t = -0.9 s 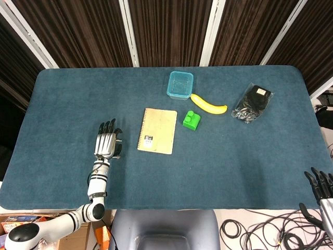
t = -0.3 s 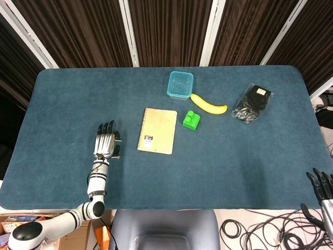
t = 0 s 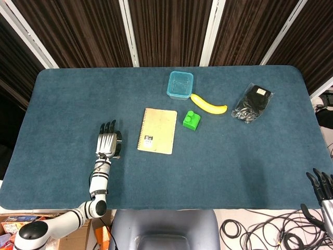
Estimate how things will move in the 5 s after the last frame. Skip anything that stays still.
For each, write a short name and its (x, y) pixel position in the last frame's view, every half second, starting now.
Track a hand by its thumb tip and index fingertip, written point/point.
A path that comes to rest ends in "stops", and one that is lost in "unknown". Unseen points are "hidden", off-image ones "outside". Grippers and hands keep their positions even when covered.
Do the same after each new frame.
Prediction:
left robot hand: (119, 144)/(120, 139) (120, 143)/(120, 141) (118, 141)/(118, 138) (115, 139)/(114, 135) (115, 140)/(115, 134) (117, 150)/(118, 140) (114, 159)/(115, 147) (111, 161)/(113, 151) (108, 161)/(110, 156) (109, 159)/(109, 156) (110, 159)/(110, 156)

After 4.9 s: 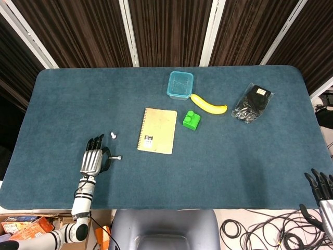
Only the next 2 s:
left robot hand: (109, 159)/(109, 156) (112, 156)/(112, 153) (115, 154)/(116, 151) (116, 156)/(116, 145) (113, 159)/(113, 137)

